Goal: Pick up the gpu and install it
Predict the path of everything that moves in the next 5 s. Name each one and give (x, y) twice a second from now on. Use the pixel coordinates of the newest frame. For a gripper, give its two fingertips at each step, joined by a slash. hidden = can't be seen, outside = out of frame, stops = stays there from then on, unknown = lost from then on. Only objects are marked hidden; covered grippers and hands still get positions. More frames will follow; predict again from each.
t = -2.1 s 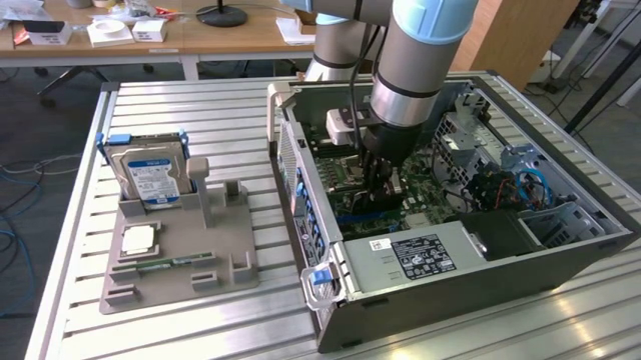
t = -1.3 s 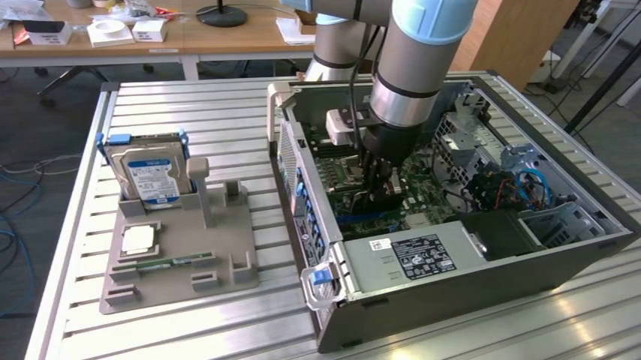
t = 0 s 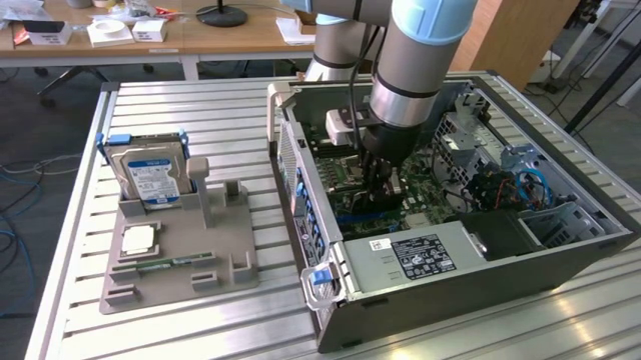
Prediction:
gripper: (365, 196)/(368, 204) (364, 196)/(368, 204) (364, 196)/(367, 204) (364, 196)/(367, 204) (364, 196)/(367, 204) (363, 194)/(368, 206) (363, 194)/(368, 206) (365, 190)/(370, 201) (368, 180)/(373, 192) (371, 171)/(376, 182) (374, 161)/(379, 173)

